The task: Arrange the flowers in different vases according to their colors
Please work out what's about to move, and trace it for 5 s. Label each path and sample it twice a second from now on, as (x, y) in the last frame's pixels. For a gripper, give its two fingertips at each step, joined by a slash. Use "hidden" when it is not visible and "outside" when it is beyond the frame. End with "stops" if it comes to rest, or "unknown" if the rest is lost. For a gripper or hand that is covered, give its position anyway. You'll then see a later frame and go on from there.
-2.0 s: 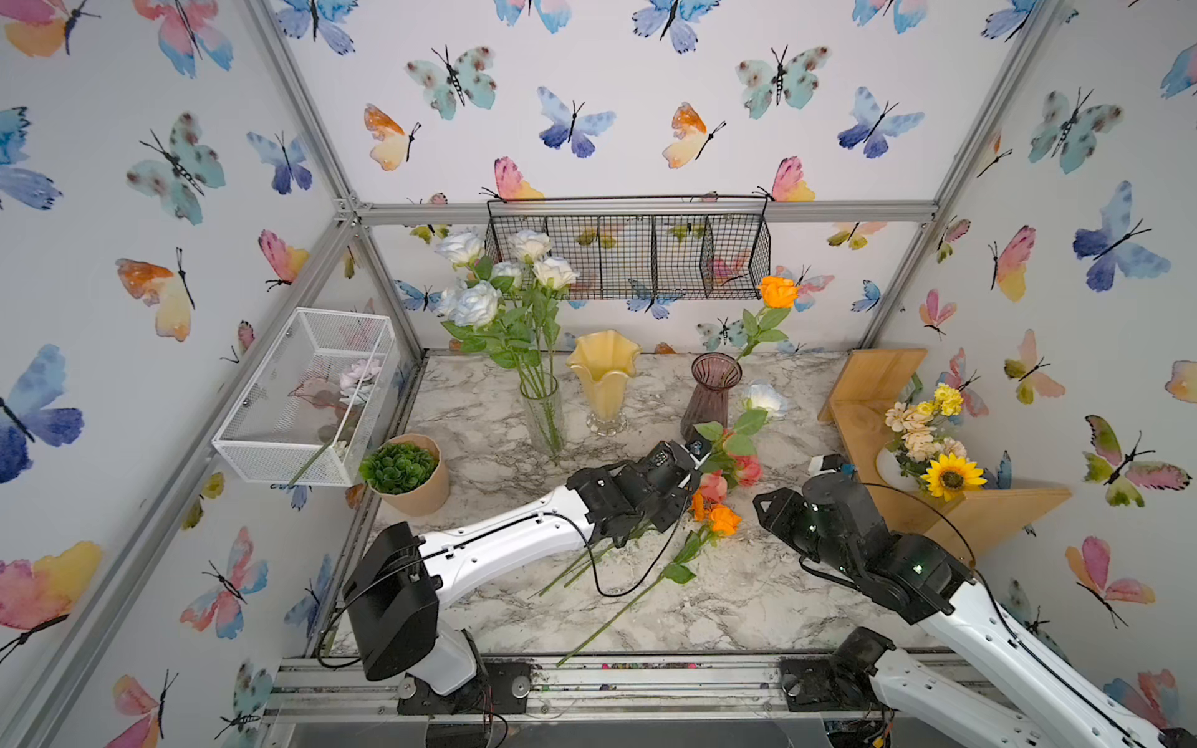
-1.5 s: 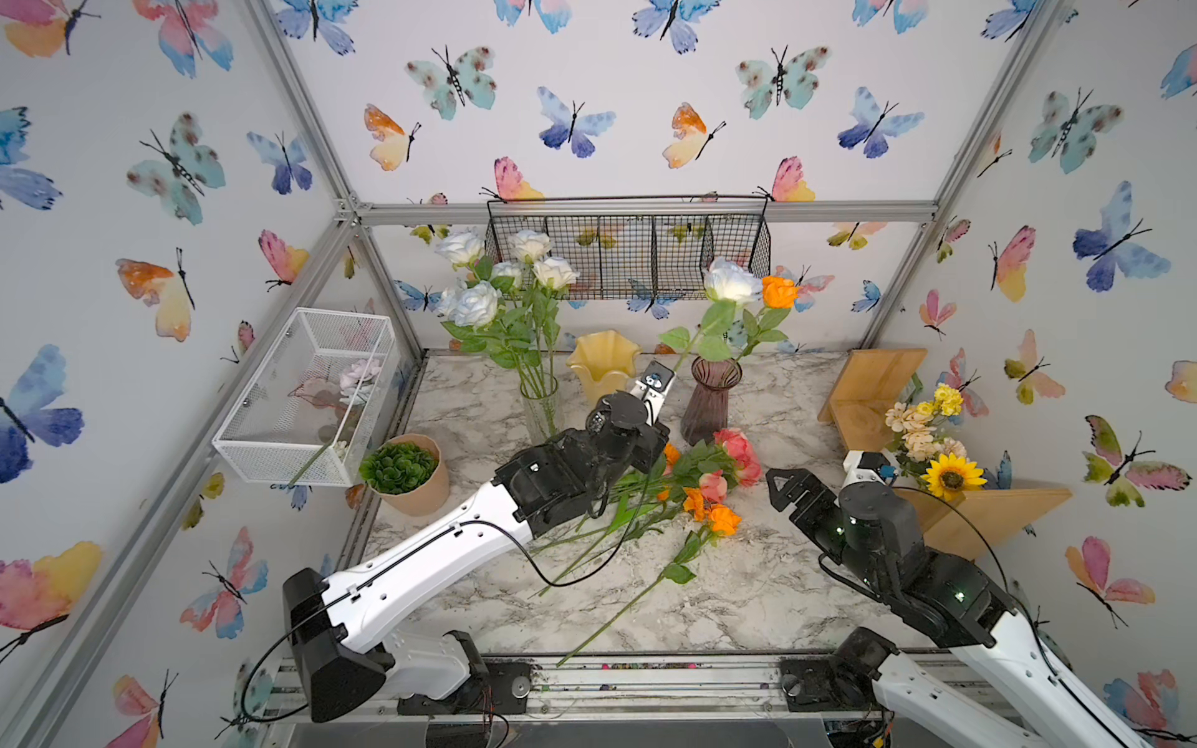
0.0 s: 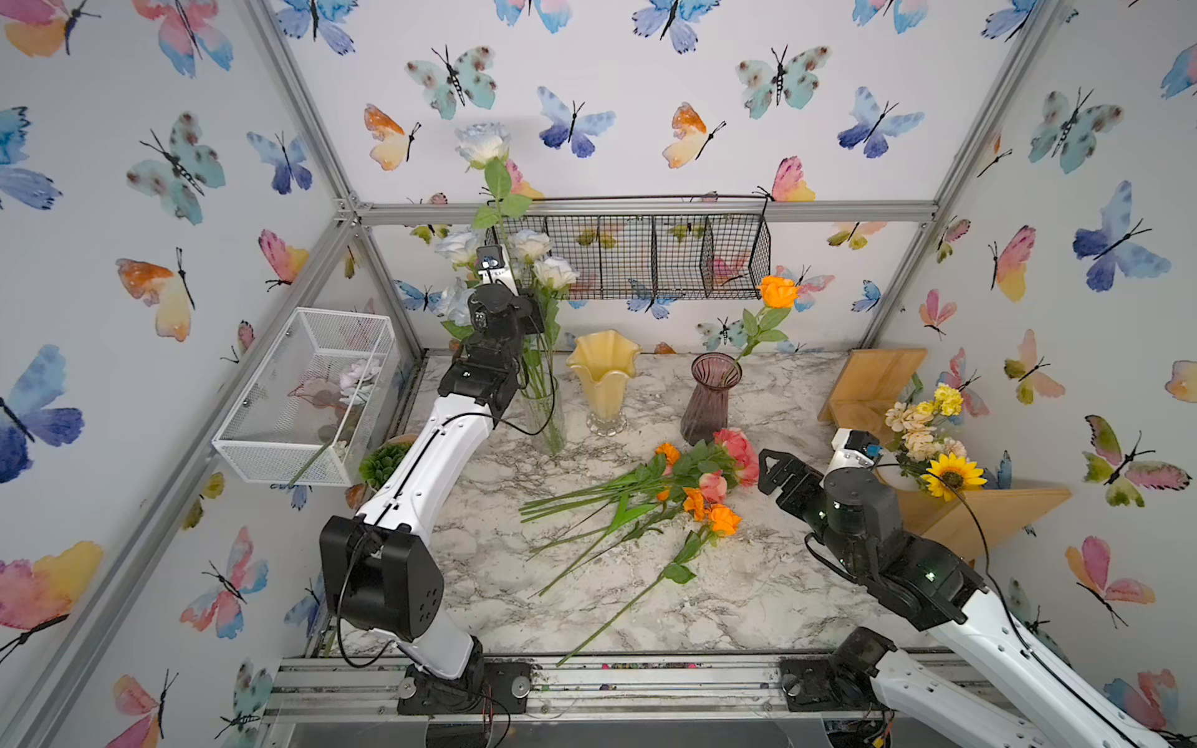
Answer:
white rose: (503, 243) (520, 292) (527, 314) stops
orange rose: (666, 572) (666, 572) (666, 572) (666, 572) (666, 572) (666, 572) (666, 572) (679, 580) (698, 573) (748, 457) (789, 334)
left gripper: (514, 295)/(522, 295) (511, 276)/(531, 274) (499, 296)/(530, 283) (507, 374)/(533, 363) (515, 451)/(536, 443) (525, 484)/(545, 477) (529, 484)/(549, 478) (529, 484)/(551, 479) (532, 486)/(554, 480) (539, 488)/(561, 484) (545, 488)/(566, 486)
right gripper: (761, 451)/(767, 467) (759, 449)/(766, 466) (749, 460)/(757, 476) (733, 497)/(744, 509) (717, 533)/(731, 542) (699, 545)/(716, 557) (692, 540)/(704, 550) (701, 540)/(710, 547) (721, 529)/(729, 534) (754, 443)/(762, 447) (779, 340)/(787, 344)

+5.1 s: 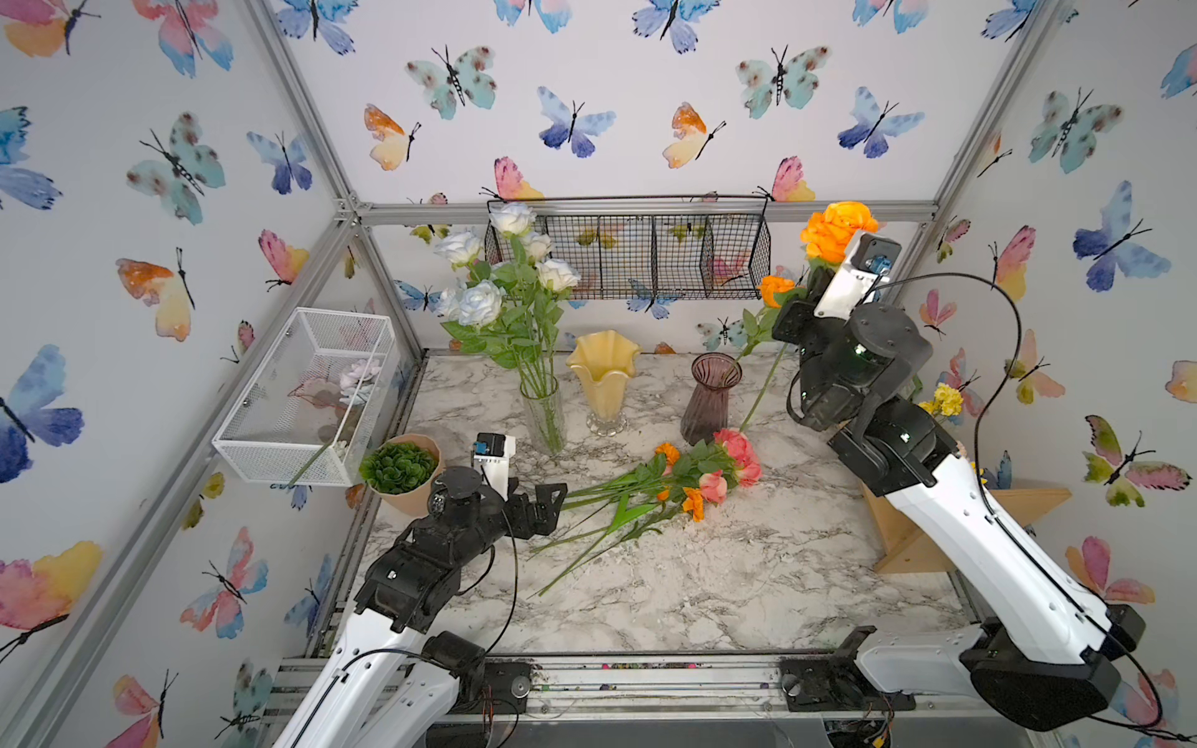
orange rose: (797, 310) (789, 252) (757, 268) (740, 311) (729, 327) stops
right gripper: (784, 320)/(791, 324) (773, 257)/(781, 261) (746, 262)/(753, 266) (737, 292)/(746, 297) (747, 284)/(752, 304) (763, 328)/(768, 351) (722, 439)/(732, 456) (668, 518)/(681, 531) (655, 522)/(668, 537) (645, 522)/(656, 535) (641, 522)/(649, 529)

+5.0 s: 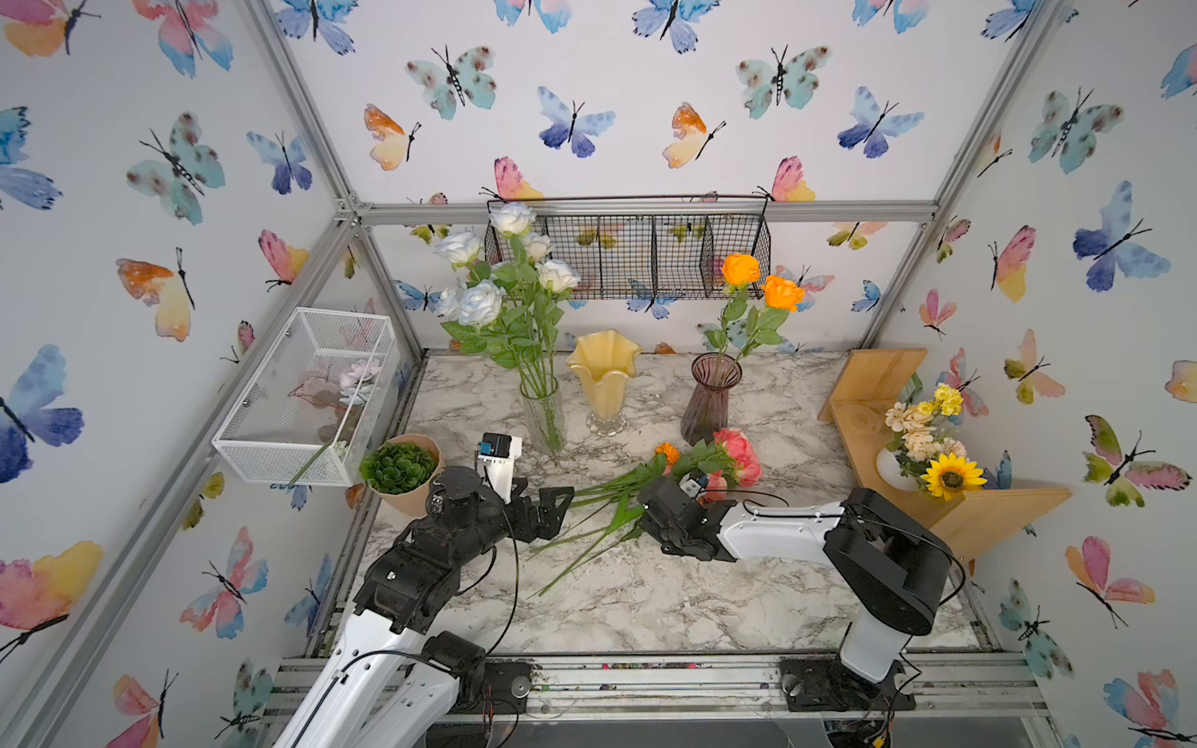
orange marigold: (649, 524) (640, 544) (647, 527) (690, 469) (752, 357) (771, 271) (755, 294) (734, 334) (728, 348) stops
right gripper: (641, 522)/(649, 529) (645, 522)/(651, 527) (660, 509)/(666, 514) (694, 464)/(700, 469) (735, 371)/(741, 376) (751, 293)/(758, 297) (742, 307)/(750, 310) (728, 337)/(736, 341) (732, 342)/(743, 353) (735, 398)/(742, 429) (675, 532)/(688, 563)

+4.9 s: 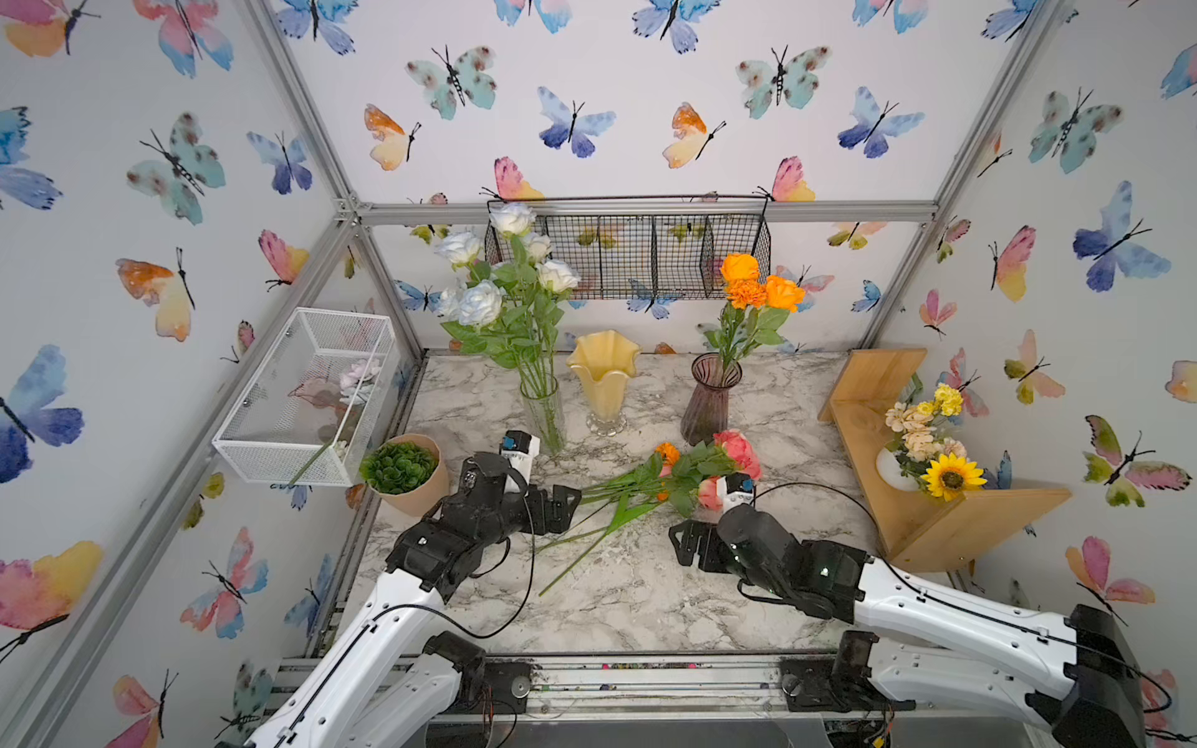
left gripper: (563, 488)/(582, 492) (606, 478)/(622, 488) (649, 467)/(662, 484) (658, 462)/(671, 481) (658, 466)/(670, 482) (660, 468)/(670, 481) (662, 469)/(670, 481) (665, 471)/(670, 479) (669, 471)/(673, 479) (677, 460)/(681, 467) (680, 453)/(683, 460)
right gripper: (670, 531)/(683, 561) (696, 536)/(708, 569) (722, 540)/(733, 578) (726, 540)/(733, 578) (728, 537)/(735, 576) stops

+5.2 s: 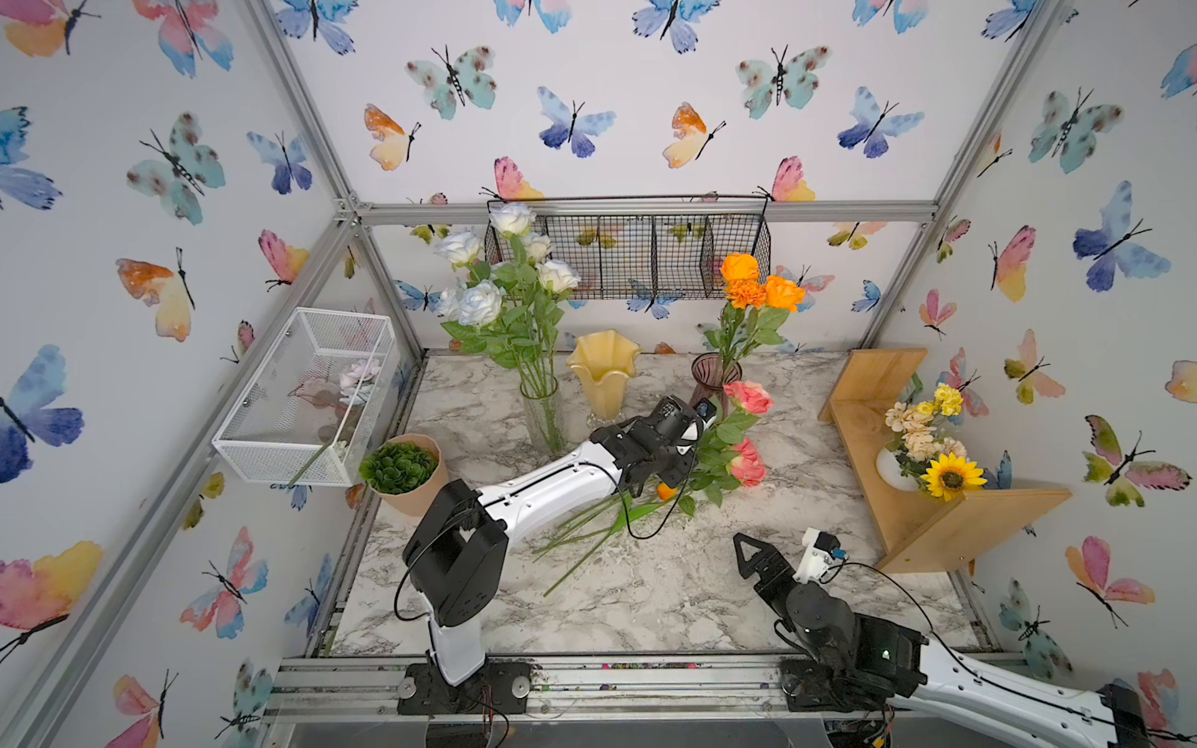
large pink rose: (673, 458) (683, 482) (691, 510) (694, 519) (694, 518) (694, 518) (694, 518) (694, 518) (694, 518) (691, 520) (699, 499)
left gripper: (679, 453)/(683, 460) (686, 477)/(691, 484) (684, 491)/(692, 507) (684, 502)/(694, 526) (683, 510)/(694, 534) (661, 504)/(671, 529) (664, 510)/(676, 534) (672, 511)/(682, 532) (676, 518)/(683, 530) (678, 522)/(681, 530) (681, 508)/(685, 516)
right gripper: (735, 535)/(741, 574) (735, 535)/(741, 574) (735, 535)/(741, 574) (739, 532)/(748, 571) (758, 529)/(765, 570) (752, 531)/(758, 570) (751, 531)/(758, 570) (753, 531)/(759, 570) (757, 531)/(764, 570) (767, 527)/(774, 568) (785, 523)/(789, 564)

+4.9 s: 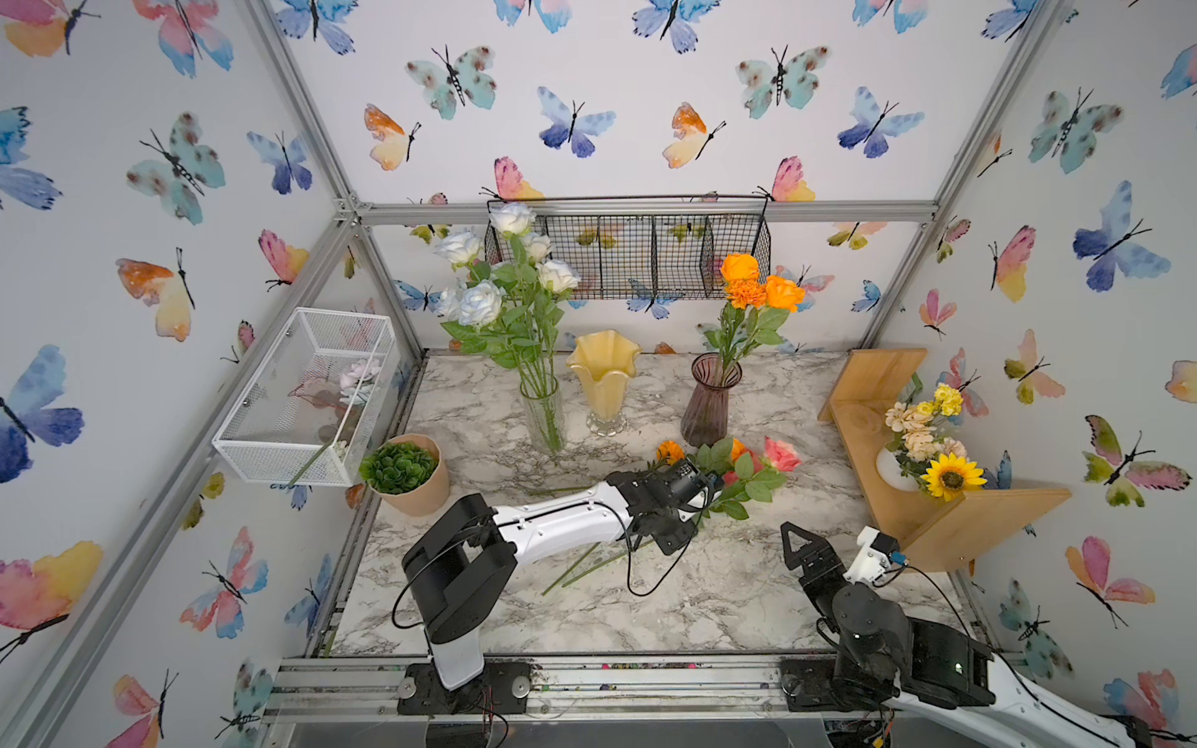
large pink rose: (698, 505) (709, 460) (667, 314) (621, 214) (604, 176) (605, 211) (619, 284) stops
left gripper: (681, 512)/(685, 520) (686, 481)/(691, 487) (646, 385)/(653, 387) (620, 297)/(628, 298) (607, 262)/(615, 262) (604, 277)/(612, 277) (612, 294)/(635, 291) (620, 301)/(652, 293) (579, 380)/(611, 370) (553, 452)/(582, 444) (589, 497)/(609, 504)
right gripper: (784, 524)/(787, 565) (792, 517)/(797, 560) (785, 510)/(789, 556) (764, 505)/(763, 552) (756, 507)/(755, 553) (756, 507)/(754, 554) (754, 504)/(752, 551) (747, 494)/(747, 541) (724, 511)/(725, 549) (668, 504)/(671, 525) (672, 496)/(674, 520)

